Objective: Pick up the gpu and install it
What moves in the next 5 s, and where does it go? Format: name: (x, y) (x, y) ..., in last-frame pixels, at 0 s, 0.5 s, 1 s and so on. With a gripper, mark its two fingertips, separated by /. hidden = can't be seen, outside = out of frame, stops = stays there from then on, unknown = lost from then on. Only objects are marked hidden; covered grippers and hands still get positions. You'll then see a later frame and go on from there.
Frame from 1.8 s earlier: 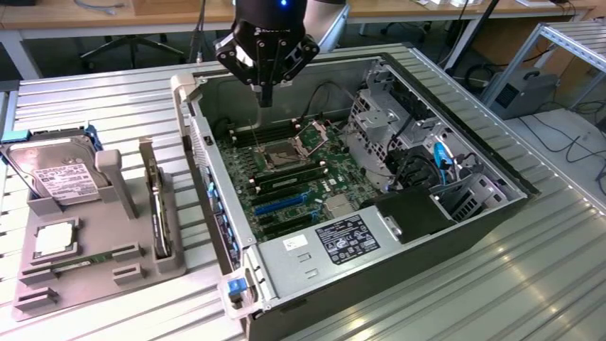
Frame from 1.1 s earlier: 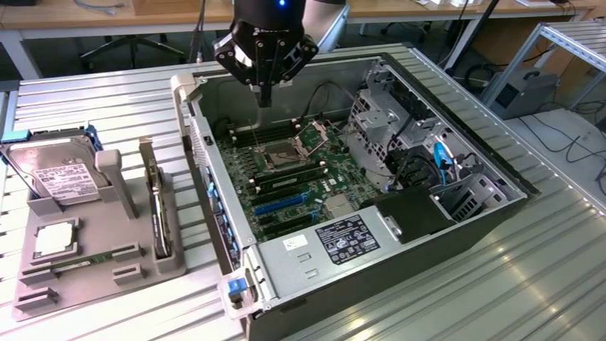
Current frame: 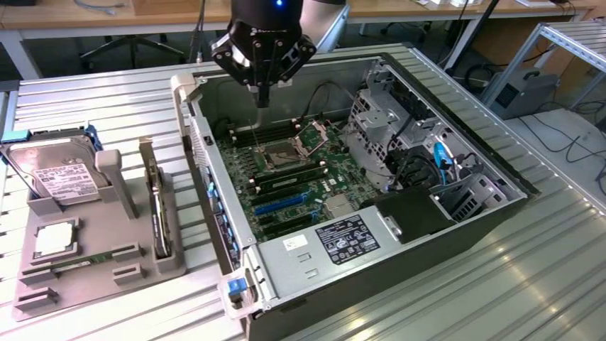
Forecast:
gripper: (261, 103)/(261, 103) (261, 103)/(260, 103) (260, 103)/(259, 104) (259, 104)/(259, 104) (258, 104)/(257, 104) (257, 104)/(256, 104) (256, 104)/(255, 104) (254, 104)/(254, 104) (253, 105)/(253, 105) stops

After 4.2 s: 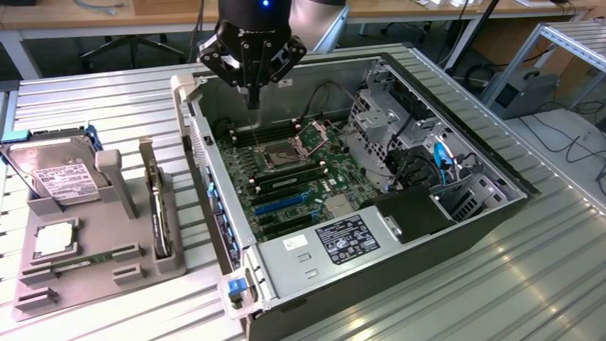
gripper: (252, 105)/(252, 105) (250, 105)/(249, 105) (249, 105)/(249, 105) (247, 106)/(247, 106) (246, 106)/(246, 106) (245, 106)/(244, 106) (244, 106)/(243, 107) stops

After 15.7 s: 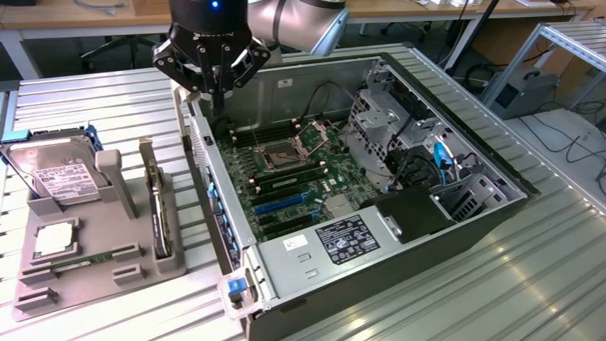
gripper: (219, 111)/(218, 111) (217, 111)/(216, 111) (215, 111)/(215, 112) (214, 112)/(214, 112) (213, 112)/(212, 112) (212, 112)/(211, 112) (209, 112)/(209, 113) stops

